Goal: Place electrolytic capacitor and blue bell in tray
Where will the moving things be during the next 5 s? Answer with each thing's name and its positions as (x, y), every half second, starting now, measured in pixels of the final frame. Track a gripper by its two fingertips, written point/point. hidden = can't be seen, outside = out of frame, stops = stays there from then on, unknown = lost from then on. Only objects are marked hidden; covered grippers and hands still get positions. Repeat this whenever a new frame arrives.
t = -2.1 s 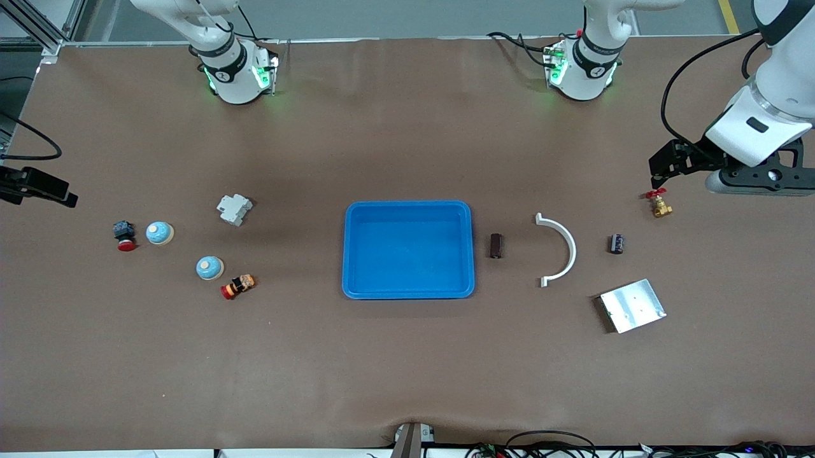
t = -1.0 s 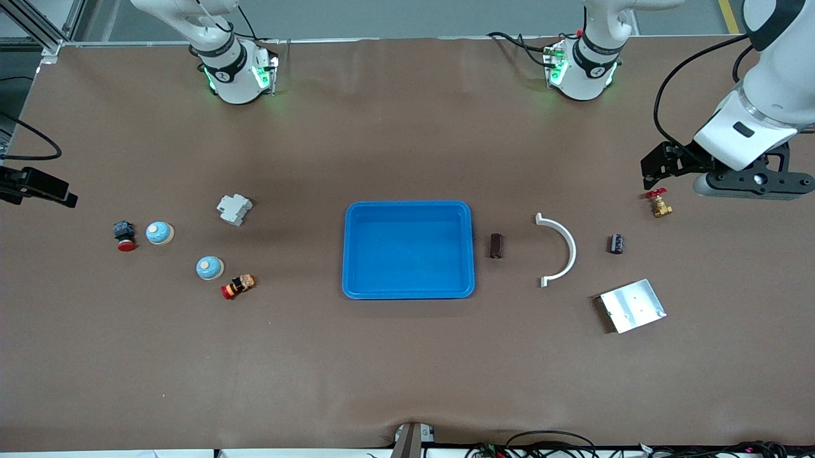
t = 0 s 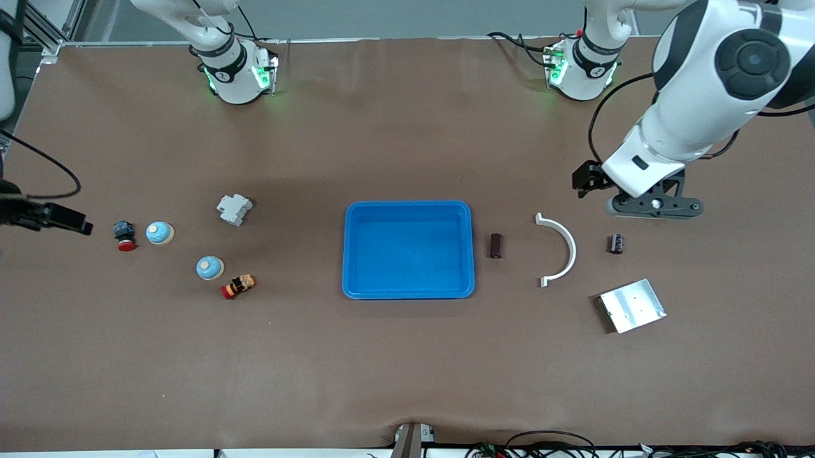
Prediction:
light blue bell: (209, 267) (209, 267) (209, 267) (209, 267) (209, 267) (209, 267) (209, 267) (214, 267) (225, 267) (303, 252) (339, 242)
robot's left gripper: (581, 194)/(629, 197) (539, 204)/(582, 206) (512, 221)/(550, 223) (495, 231)/(531, 232) (489, 238)/(525, 239) (486, 242)/(521, 244) (485, 249)/(519, 249) (483, 251)/(516, 251) (483, 250)/(515, 249) (485, 249)/(512, 247) (493, 251)/(504, 250)
robot's right gripper: (44, 228)/(90, 231) (98, 267)/(137, 271) (157, 266)/(193, 266) (181, 270)/(215, 269) (187, 269)/(220, 268) (195, 268)/(227, 266) (196, 269)/(227, 268) (201, 269)/(223, 268) (212, 269)/(235, 268) (292, 254)/(316, 258) (343, 236)/(366, 242)

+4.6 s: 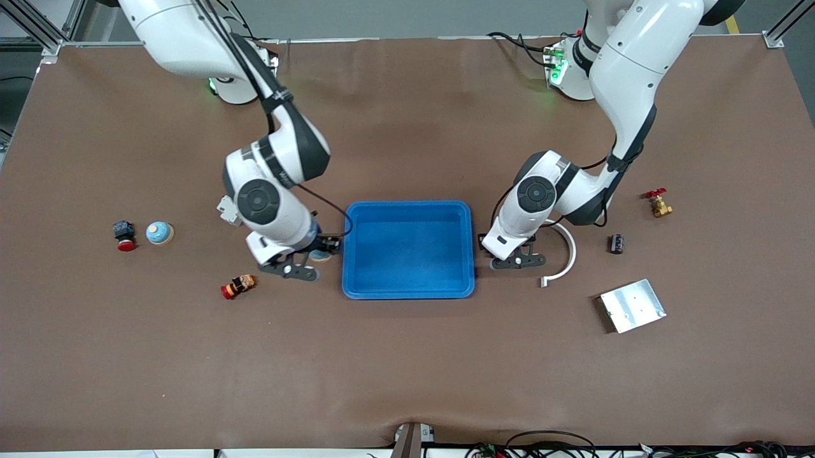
light blue bell: (321, 248) (343, 240) (366, 232) (374, 230) stops
dark brown cylindrical capacitor: hidden hidden (498, 248) (500, 250) (491, 245) (479, 238) (470, 236) (453, 235) (446, 236) (438, 237) (437, 237)
robot's left gripper: (487, 250)/(510, 248) (493, 251)/(504, 250) (500, 252)/(512, 249) (500, 257)/(510, 250) (490, 254)/(498, 245) (476, 244)/(481, 233) (469, 241)/(472, 229) (452, 239)/(452, 228) (440, 237)/(441, 225) stops
robot's right gripper: (308, 247)/(332, 251) (348, 234)/(370, 240) (359, 227)/(382, 232) (362, 226)/(384, 231) (363, 225)/(391, 232) (349, 229)/(380, 239) (274, 241)/(308, 249) (182, 246)/(217, 250) (133, 245)/(169, 246) (126, 241)/(160, 242) (132, 235)/(165, 235)

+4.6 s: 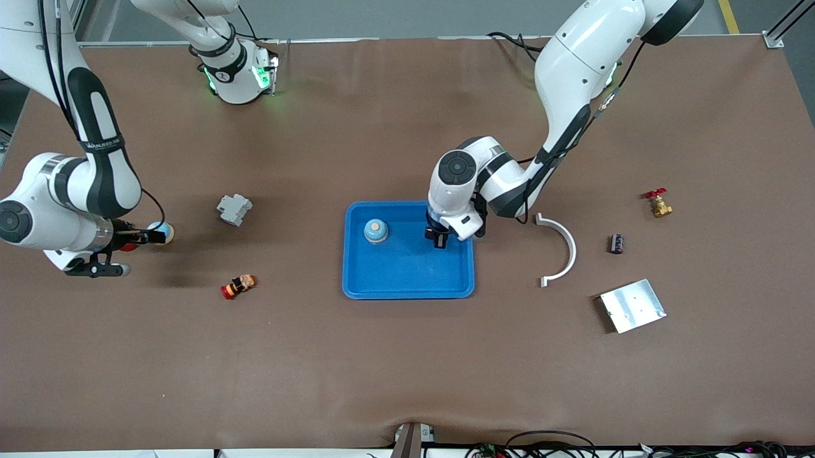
light blue bell: (159, 233) (159, 233) (159, 233) (159, 233) (159, 233) (158, 235) (165, 245) (227, 261) (304, 260) (360, 258) (372, 256)
robot's left gripper: (437, 241)/(437, 230) (437, 242)/(438, 231) (438, 254)/(441, 226) (448, 243)/(466, 215) (460, 240)/(490, 220) (460, 240)/(497, 233) (464, 240)/(501, 235) (483, 246)/(521, 241) (514, 243)/(552, 243) (562, 241)/(600, 244) (595, 239)/(632, 246)
robot's right gripper: (129, 239)/(163, 239) (130, 235)/(163, 234) (138, 235)/(169, 233) (144, 234)/(175, 234) (147, 235)/(177, 233) (151, 236)/(173, 234) (155, 248)/(177, 244) (217, 263)/(241, 265) (306, 256)/(330, 264) (352, 255)/(373, 265) (363, 251)/(384, 261)

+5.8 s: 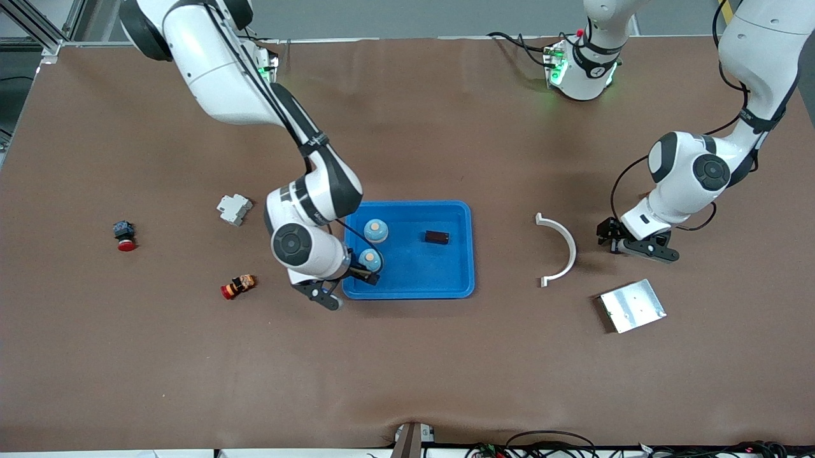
black electrolytic capacitor: (616, 243) (616, 243) (616, 243) (620, 244) (602, 246) (556, 247) (509, 248) (484, 251) (466, 253) (453, 257) (445, 261)
robot's left gripper: (602, 242)/(634, 251) (599, 247)/(631, 256) (606, 252)/(618, 255) (610, 253)/(622, 256) (617, 256)/(629, 256) (583, 266)/(593, 260) (511, 262)/(520, 254) (486, 263)/(492, 253) (474, 267)/(478, 255) (458, 264)/(459, 252) (449, 272)/(450, 260)
robot's right gripper: (344, 260)/(373, 276) (238, 260)/(273, 272) (88, 229)/(128, 237) outside/(45, 191) outside/(44, 196) outside/(42, 196) (9, 195)/(63, 194) stops

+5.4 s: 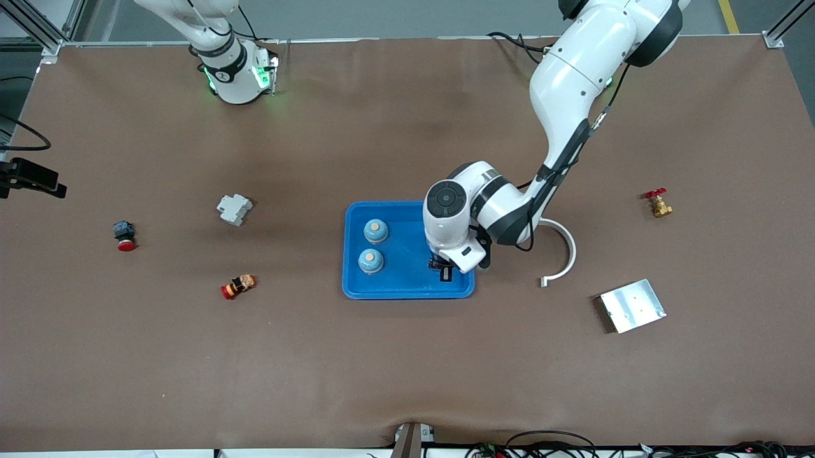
robot's left gripper: (446, 272)/(446, 261) (445, 275)/(445, 263) (441, 272)/(442, 261) (442, 274)/(442, 263) (442, 276)/(442, 261) (446, 288)/(449, 256) (456, 285)/(468, 252) (458, 277)/(480, 247) (453, 270)/(486, 251) (464, 273)/(502, 262) (472, 274)/(512, 269)

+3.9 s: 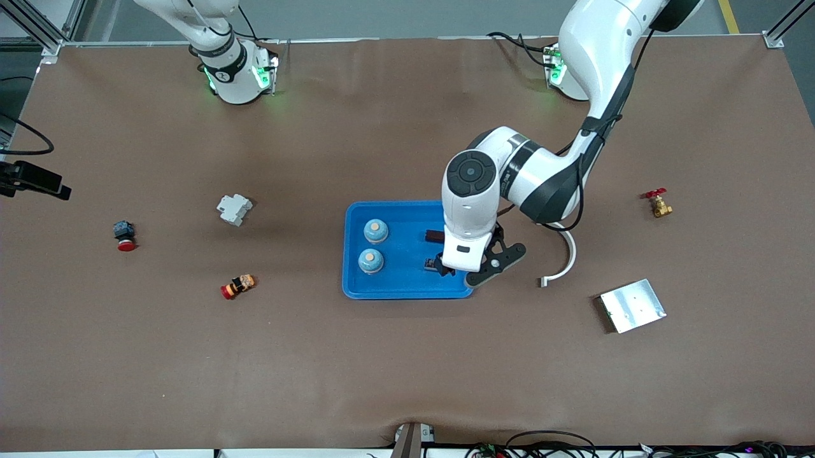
robot's left gripper: (453, 271)/(485, 251) (460, 271)/(497, 259) (471, 274)/(511, 268) (475, 275)/(516, 271) (491, 280)/(534, 278) (496, 282)/(539, 280) (509, 287)/(552, 285) (515, 288)/(558, 286) (523, 289)/(567, 290) (572, 289)/(619, 292) (603, 268)/(653, 269)

